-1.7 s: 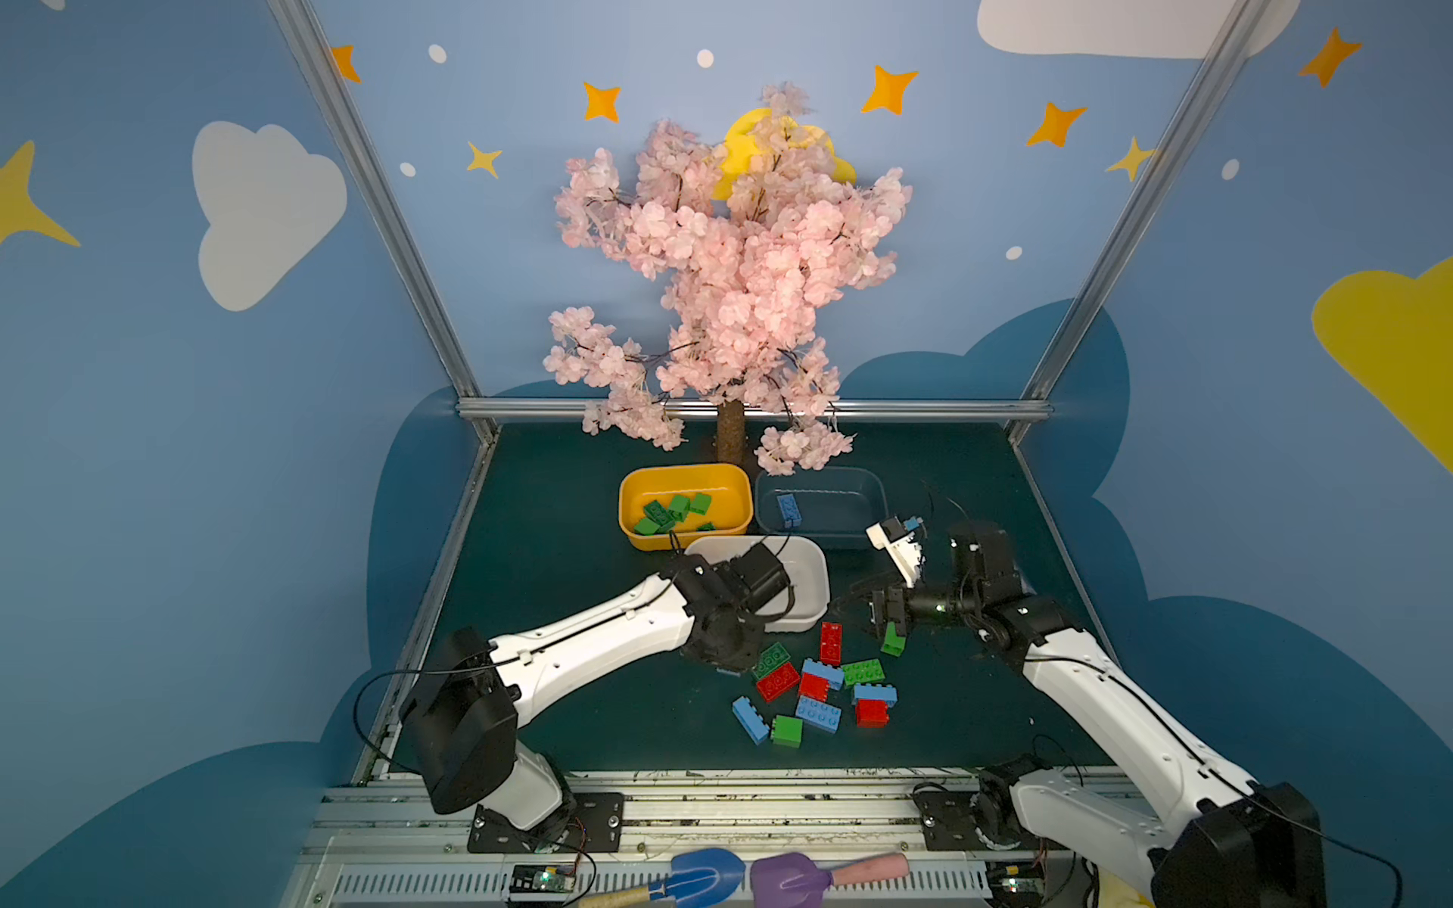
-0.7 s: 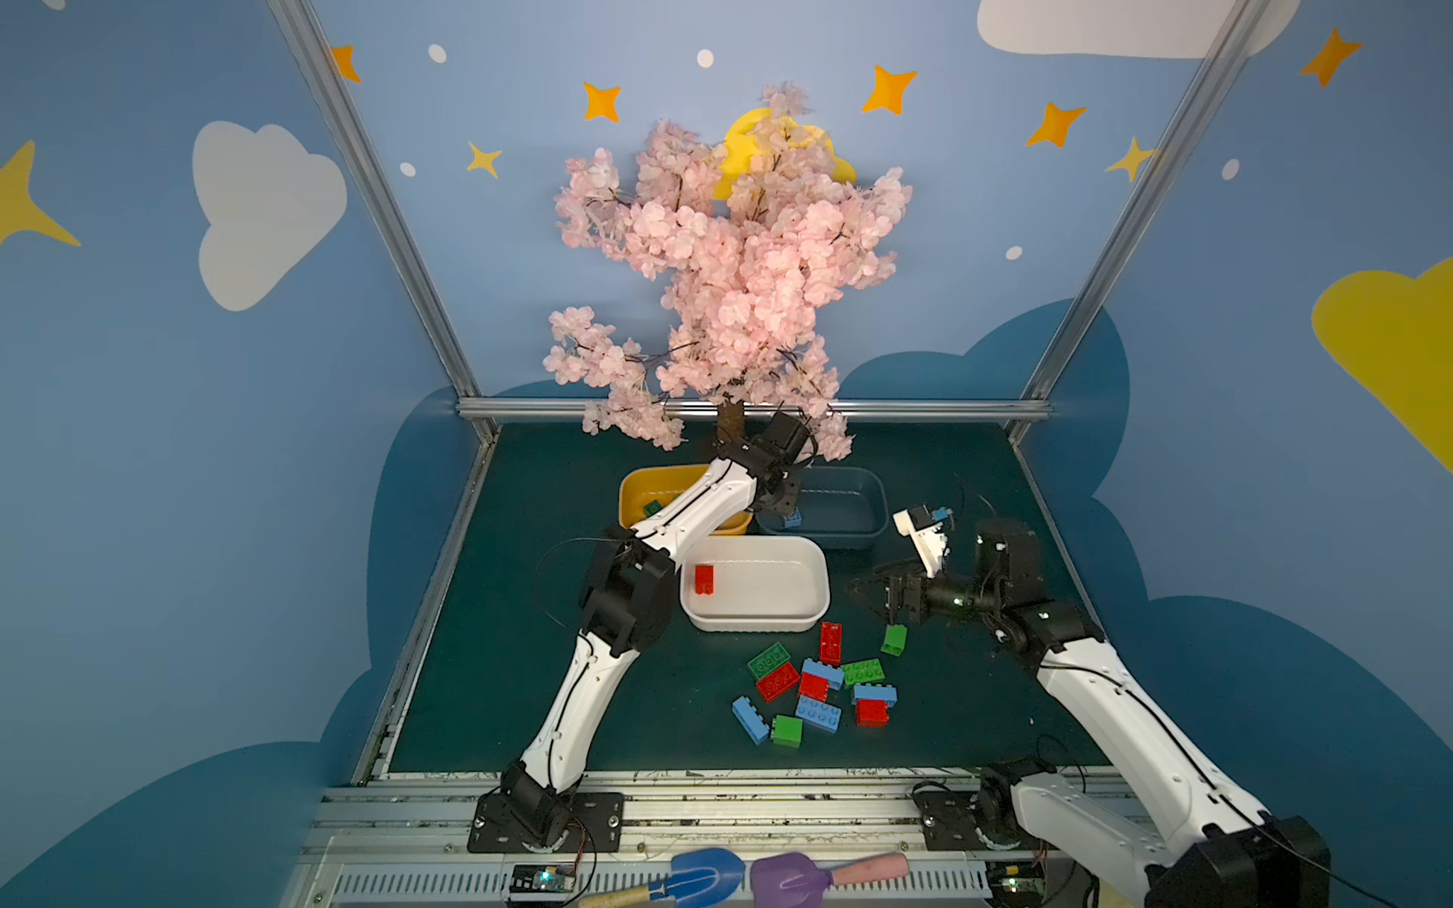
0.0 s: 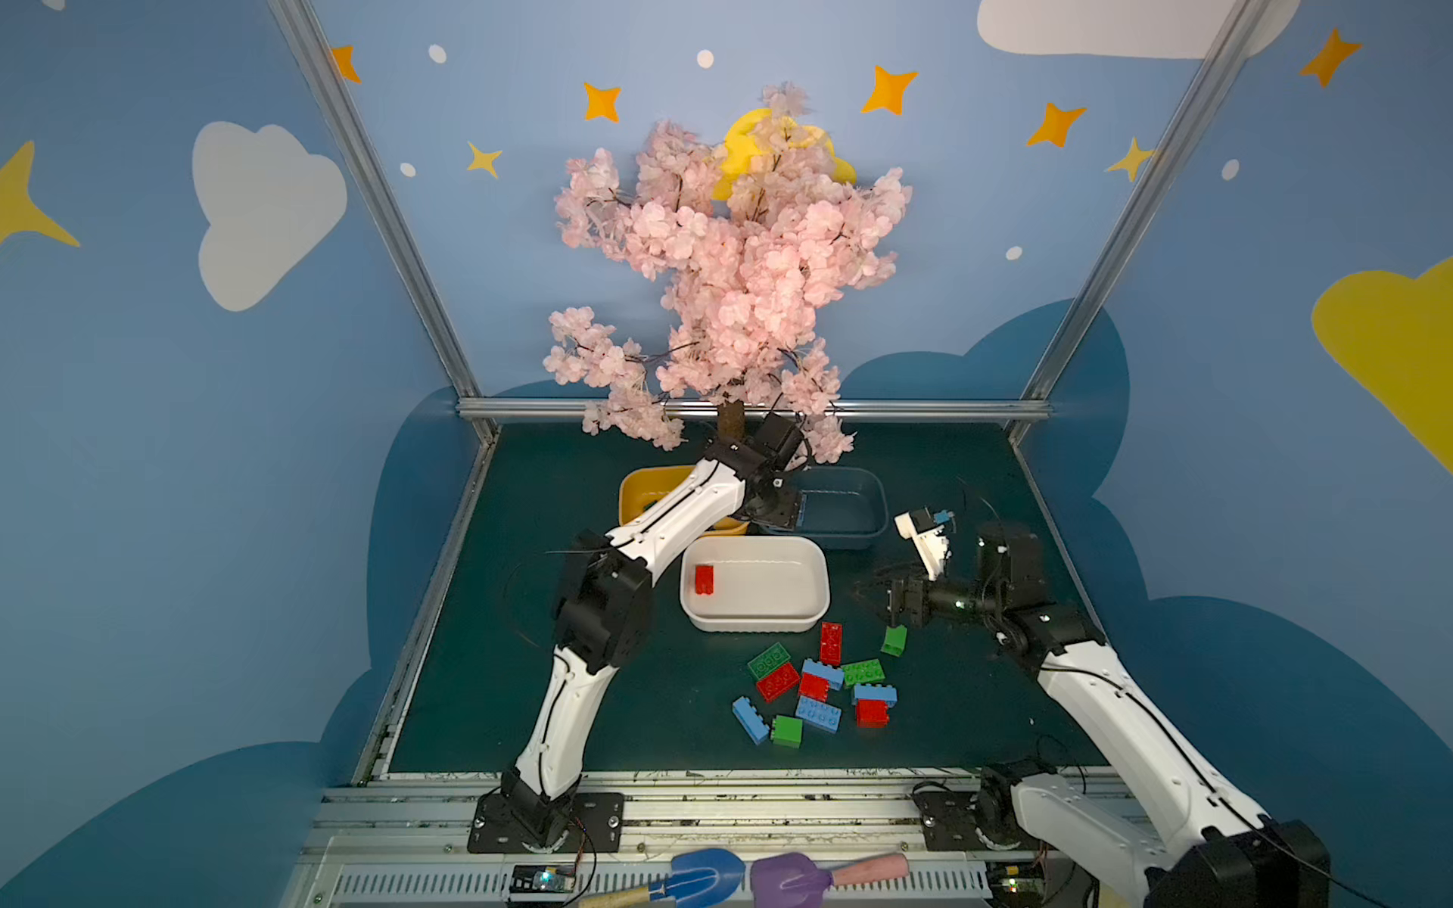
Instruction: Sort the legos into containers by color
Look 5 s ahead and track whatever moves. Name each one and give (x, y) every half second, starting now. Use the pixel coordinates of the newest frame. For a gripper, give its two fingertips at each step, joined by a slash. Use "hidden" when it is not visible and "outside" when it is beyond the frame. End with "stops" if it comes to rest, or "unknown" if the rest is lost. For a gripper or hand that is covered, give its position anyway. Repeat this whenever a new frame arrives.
blue lego brick: (749, 720) (751, 721) (750, 724) (749, 719) (761, 650) (793, 539) (819, 516) stops
left gripper: (756, 522)/(792, 524) (738, 632)/(778, 633) (726, 716)/(765, 715) (733, 714)/(762, 712) (748, 647)/(776, 646) (781, 537)/(808, 538) (802, 507)/(831, 509) (795, 522)/(820, 516) (742, 573)/(751, 553) (700, 594)/(709, 577) (694, 601)/(702, 586)
right gripper: (856, 586)/(860, 606) (853, 594)/(858, 614) (852, 600)/(857, 620) (854, 602)/(858, 622) (855, 597)/(860, 617) (859, 581)/(864, 602) (860, 574)/(865, 595) (854, 583)/(858, 604) (818, 614)/(825, 640) (770, 649)/(784, 675) (753, 661)/(772, 687)

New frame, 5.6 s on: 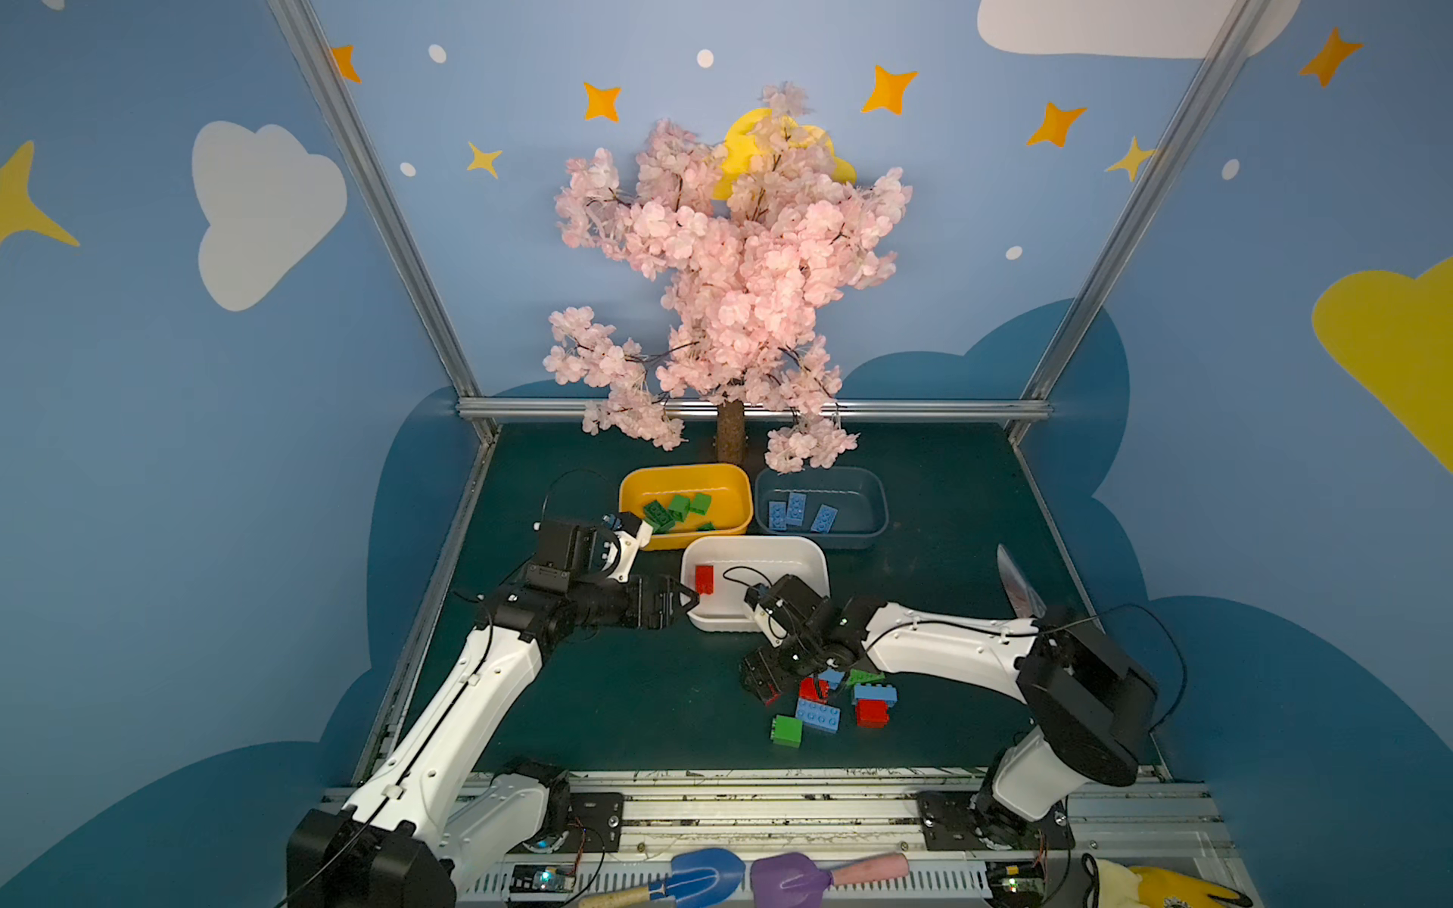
dark green lego brick: (761, 665) (733, 673) (720, 676) (706, 678) (702, 677) (718, 626) hidden hidden (724, 494) stops
left gripper: (692, 606)/(699, 592) (683, 606)/(689, 594) (672, 605)/(676, 592) (661, 604)/(663, 591) (655, 602)/(659, 588) (652, 600)/(657, 586) (653, 601)/(658, 587) (656, 604)/(661, 590) (659, 604)/(664, 590) stops
right gripper: (742, 670)/(765, 697) (724, 673)/(742, 698) (717, 671)/(730, 697) (710, 668)/(718, 695) (708, 666)/(715, 693) (726, 618)/(728, 643) (722, 530)/(724, 553) (719, 502)/(725, 523) (721, 502)/(735, 523) (733, 570)/(759, 590) (739, 638)/(771, 653)

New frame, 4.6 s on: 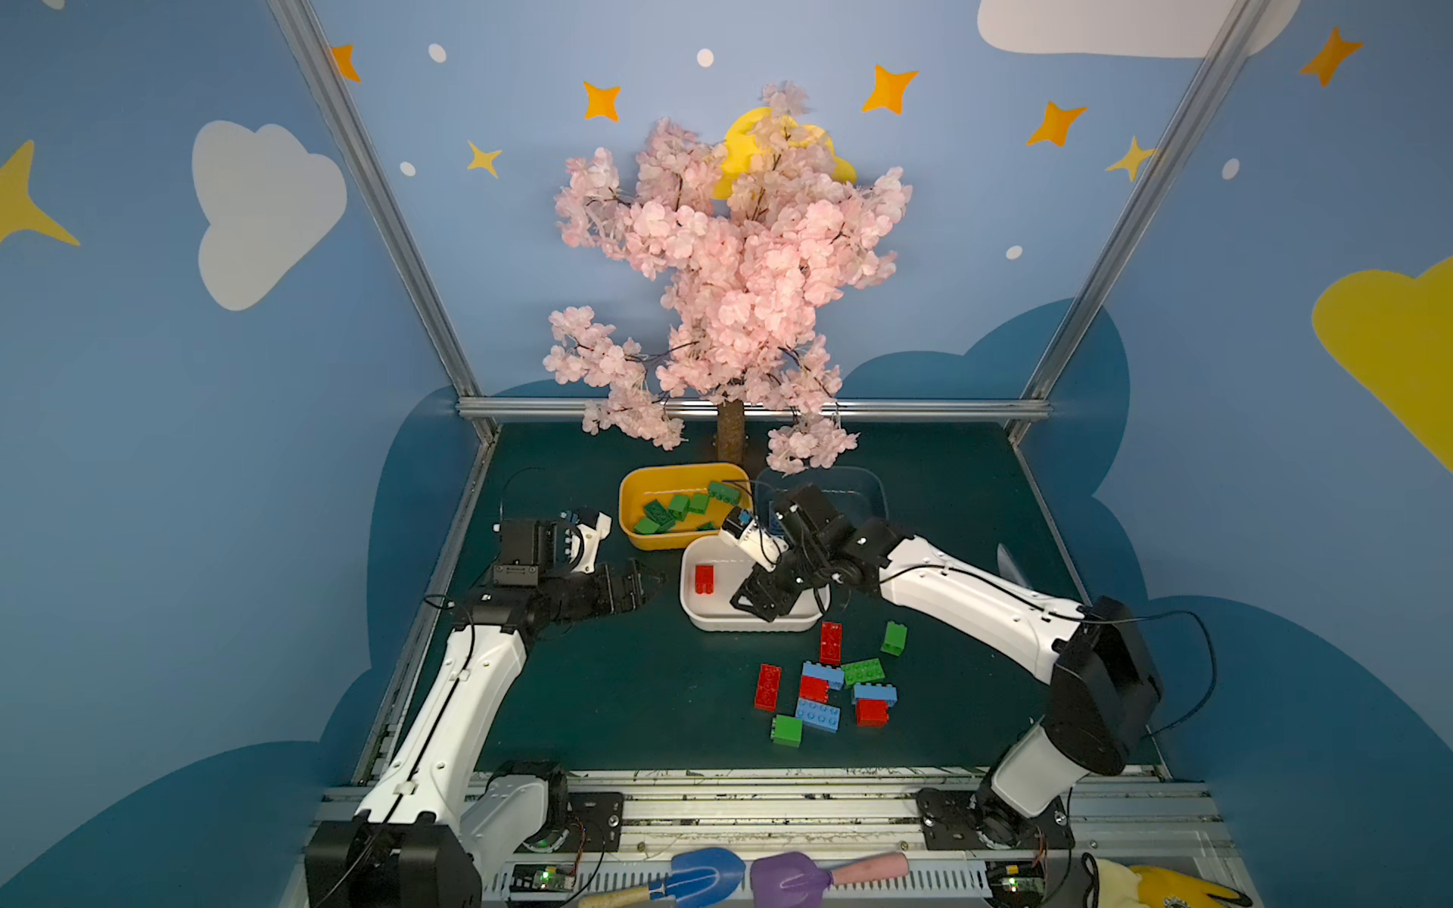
long red lego brick: (767, 688) (767, 688) (767, 688) (774, 681) (786, 641) (783, 591) (757, 567) (739, 577) (724, 586) stops
right gripper: (733, 599)/(761, 620) (740, 647)/(773, 661) (747, 692)/(785, 699) (757, 686)/(789, 691) (771, 641)/(799, 648) (770, 586)/(797, 595) (745, 562)/(772, 572) (735, 569)/(763, 583) (734, 580)/(764, 597) (771, 606)/(801, 620) (808, 633)/(839, 643)

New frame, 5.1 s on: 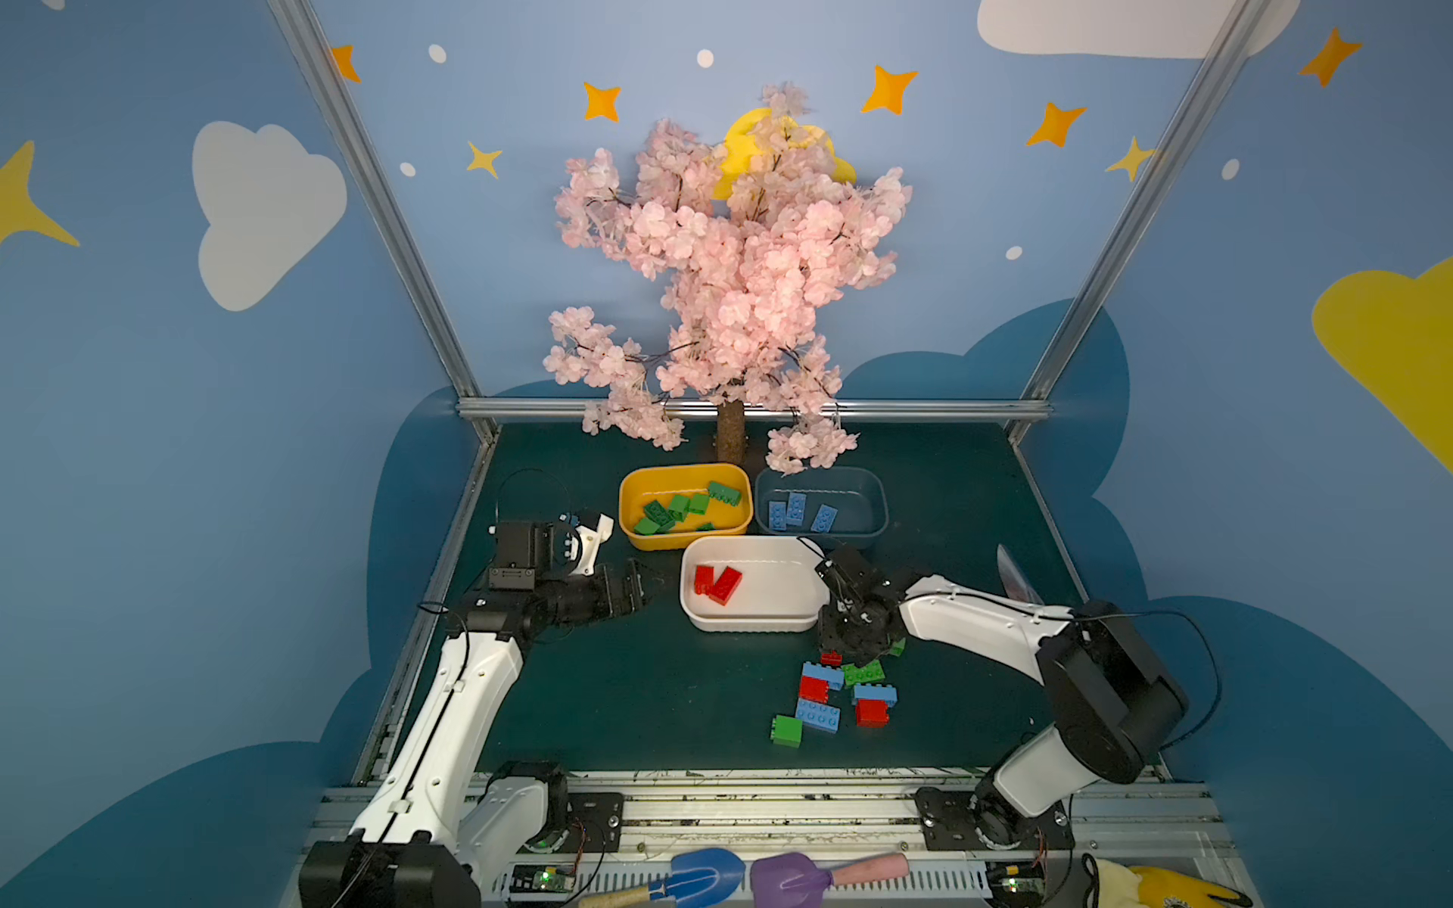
long red lego brick: (831, 645) hidden hidden (753, 582) stops
right gripper: (817, 640)/(849, 649) (829, 621)/(857, 630) (803, 592)/(828, 600) (738, 581)/(768, 589) (740, 616)/(781, 631) (764, 697)/(800, 709) (773, 730)/(804, 739) (767, 695)/(795, 705) (742, 607)/(769, 619) (714, 530)/(737, 545) (732, 541)/(756, 558)

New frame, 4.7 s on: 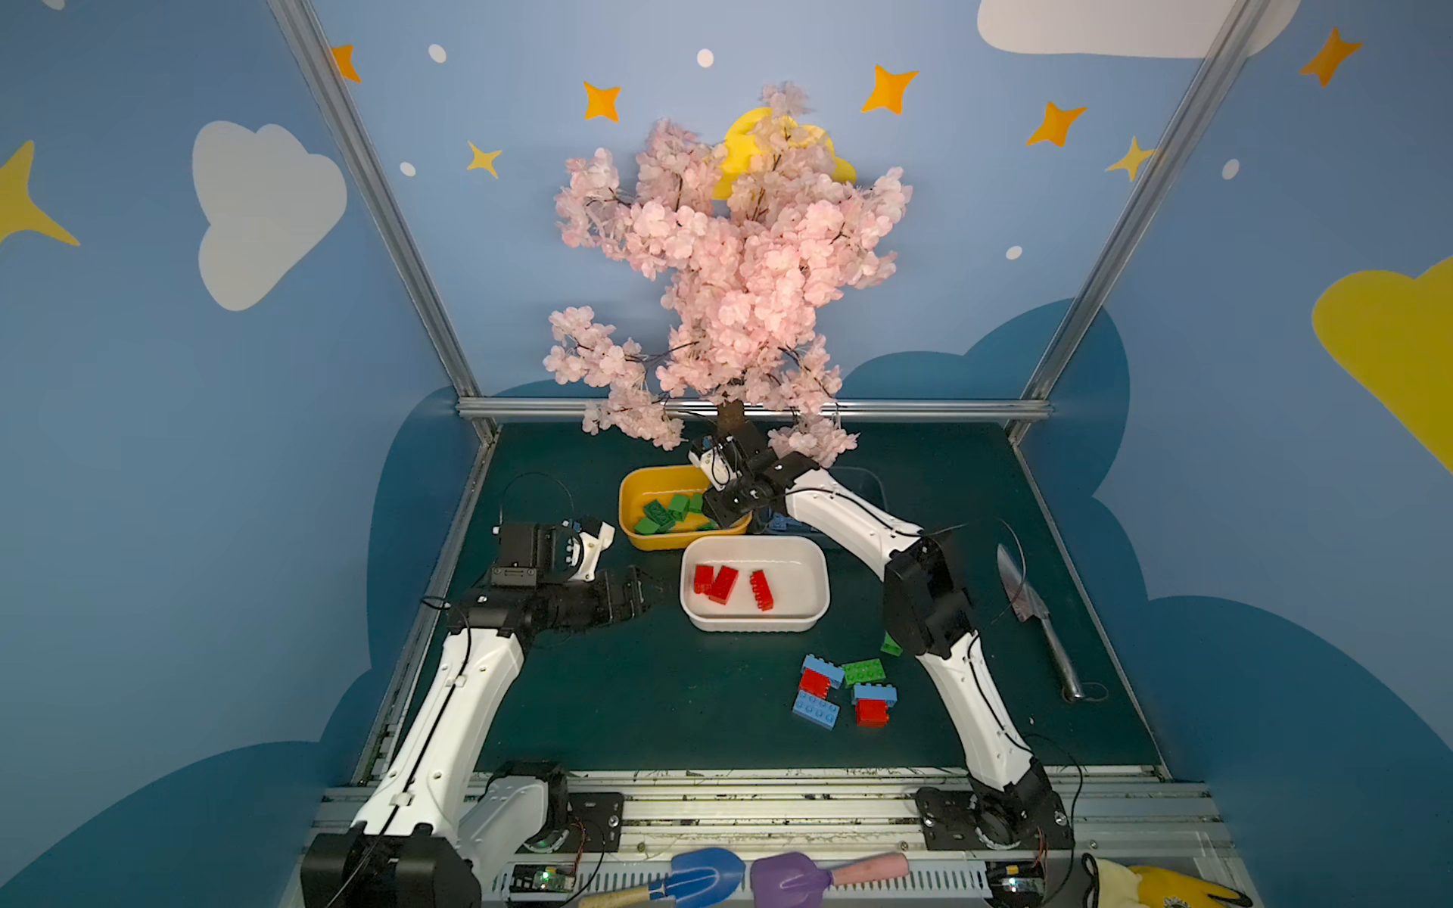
blue lego brick: (822, 672) (822, 672) (822, 672) (822, 672) (822, 670) (821, 664) (836, 632) (844, 571) (839, 500) stops
left gripper: (663, 599)/(668, 586) (664, 600)/(668, 586) (665, 601)/(669, 586) (665, 602)/(670, 586) (665, 602)/(670, 587) (665, 602)/(670, 588) (665, 602)/(670, 588) (674, 595)/(680, 582) (689, 585)/(698, 572) stops
right gripper: (704, 504)/(726, 520) (746, 559)/(771, 577) (788, 614)/(816, 635) (822, 660)/(851, 683) (825, 670)/(850, 693) (821, 670)/(844, 690) (839, 643)/(859, 660) (847, 581)/(865, 597) (835, 505)/(854, 521) (831, 530)/(852, 549) (829, 580)/(853, 602)

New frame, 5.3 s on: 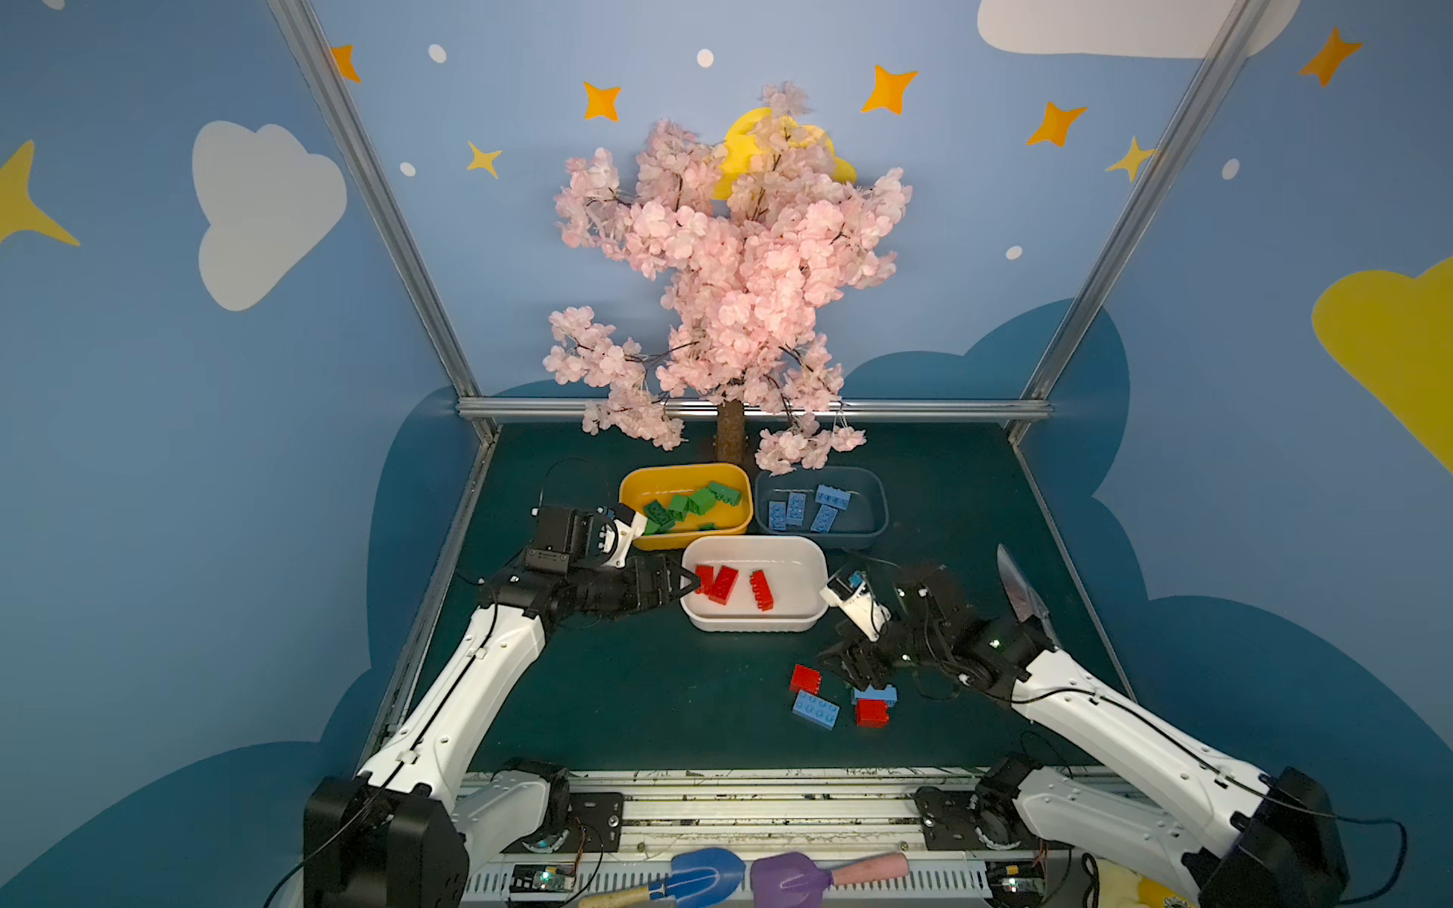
small red lego brick: (806, 679) (806, 679) (801, 674) (801, 674) (801, 674) hidden hidden hidden hidden (756, 567) (756, 567)
right gripper: (820, 658)/(849, 683) (815, 690)/(851, 715) (810, 676)/(835, 699) (804, 676)/(829, 696) (794, 673)/(819, 691) (786, 658)/(811, 673) (773, 615)/(798, 629) (761, 572)/(786, 585) (756, 567)/(785, 583) (767, 601)/(797, 619) (783, 673)/(813, 691)

